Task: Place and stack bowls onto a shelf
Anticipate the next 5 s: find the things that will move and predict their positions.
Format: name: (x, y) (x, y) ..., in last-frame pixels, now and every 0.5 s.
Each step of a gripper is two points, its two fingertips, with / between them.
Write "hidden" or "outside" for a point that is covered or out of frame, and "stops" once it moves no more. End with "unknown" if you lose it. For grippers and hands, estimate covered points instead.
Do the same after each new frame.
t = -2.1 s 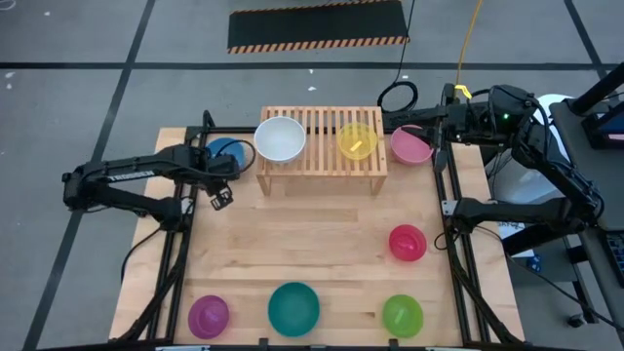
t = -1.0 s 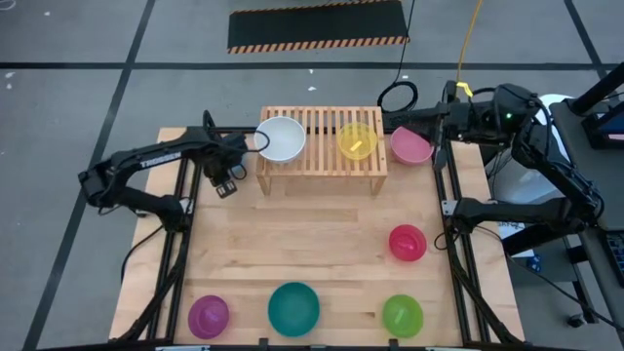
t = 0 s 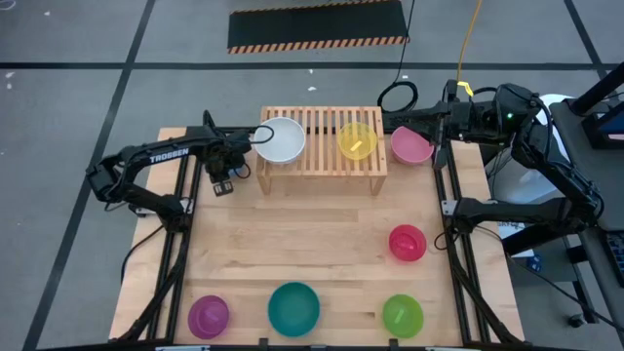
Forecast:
white bowl: (279, 140) (276, 140) (274, 139) (280, 141) (280, 141) (281, 142) (287, 148) stops

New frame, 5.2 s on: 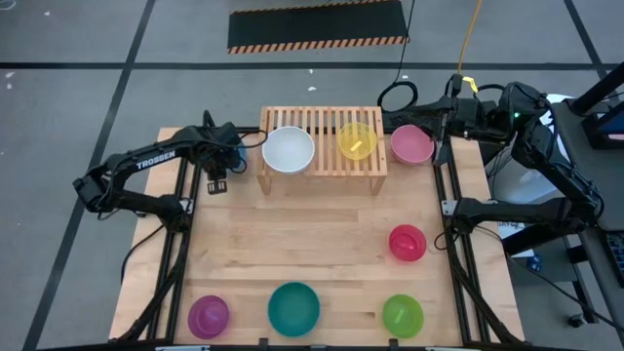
blue bowl: (227, 156) (228, 155) (230, 152) (229, 150) (229, 151) (228, 152) (228, 150) (222, 145) (207, 119) (202, 87) (224, 90)
robot's left gripper: (221, 172)/(221, 176) (221, 173)/(221, 177) (224, 170)/(224, 174) (221, 166)/(221, 170) (220, 164)/(220, 168) (219, 168)/(219, 172) (222, 166)/(222, 168) (216, 165)/(217, 166) (207, 143)/(207, 143) (204, 113)/(204, 114) (237, 124)/(237, 125)

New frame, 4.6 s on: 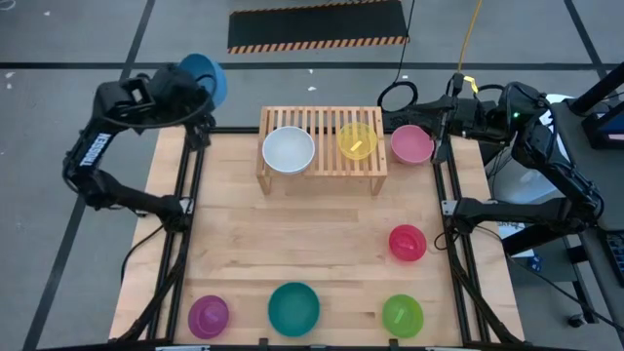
blue bowl: (202, 81) (229, 93) (257, 105) (280, 116) (284, 124) (285, 134) (281, 146) (279, 145) (280, 143) (282, 144) (285, 145)
robot's left gripper: (208, 111)/(208, 112) (241, 129)/(241, 129) (260, 140)/(260, 141) (272, 147)/(272, 148) (278, 154)/(278, 155) (279, 155)/(279, 155) (273, 169)/(273, 170) (271, 163)/(271, 166) (270, 159)/(270, 163) (270, 159)/(270, 163) (277, 157)/(277, 160)
robot's right gripper: (406, 112)/(407, 106) (404, 116)/(406, 110) (404, 116)/(406, 110) (403, 119)/(405, 113) (403, 120)/(404, 114) (403, 121)/(404, 115) stops

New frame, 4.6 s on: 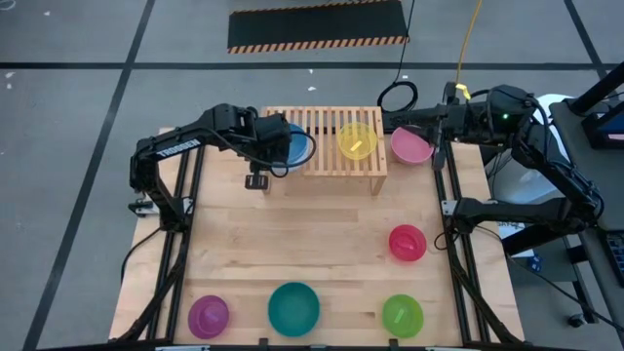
robot's left gripper: (270, 159)/(270, 163) (279, 156)/(279, 160) (278, 162)/(277, 166) (276, 157)/(276, 161) (275, 153)/(275, 157) (272, 144)/(273, 148) (265, 183)/(265, 187) (250, 182)/(251, 186) (245, 180)/(245, 185) (229, 172)/(230, 177) (228, 171)/(228, 176)
robot's right gripper: (402, 123)/(404, 117) (402, 125)/(403, 119) (402, 125)/(403, 119) (402, 125)/(403, 119) (402, 125)/(403, 119) (402, 126)/(403, 120) (402, 129)/(403, 123) (417, 175)/(417, 171) (421, 203)/(421, 200) (414, 222)/(415, 219) (414, 230)/(414, 227)

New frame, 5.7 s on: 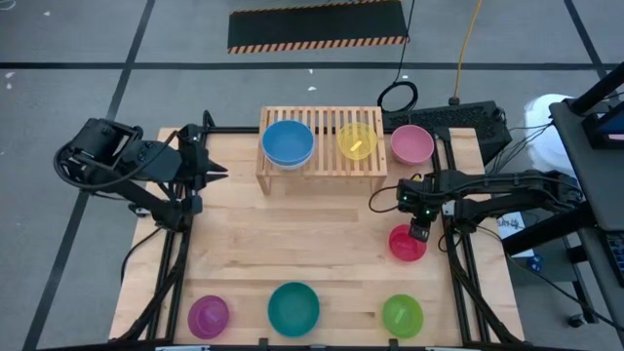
red translucent bowl: (408, 243) (400, 233) (393, 223) (392, 193) (378, 158) (369, 140) (362, 135) (361, 137) stops
robot's right gripper: (414, 230)/(415, 226) (414, 228)/(414, 228) (399, 208)/(399, 208) (400, 174)/(400, 174) (383, 137)/(383, 137) (374, 116)/(374, 116) (370, 120)/(370, 120) (365, 124)/(365, 123) (361, 118)/(361, 117) (363, 116)/(364, 110) (395, 118)/(396, 111)

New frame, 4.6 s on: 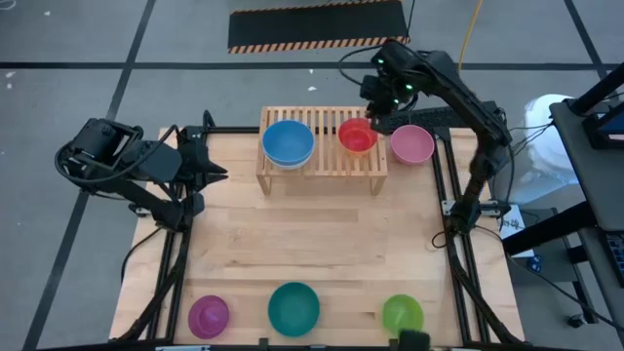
robot's right gripper: (366, 116)/(367, 110) (399, 118)/(401, 110) (401, 129)/(403, 122) (419, 159)/(420, 153) (413, 157)/(415, 153) (409, 160)/(412, 158) (403, 159)/(407, 157) (411, 164)/(414, 161) (411, 166)/(413, 163) (409, 157)/(411, 153) (407, 157)/(408, 154)

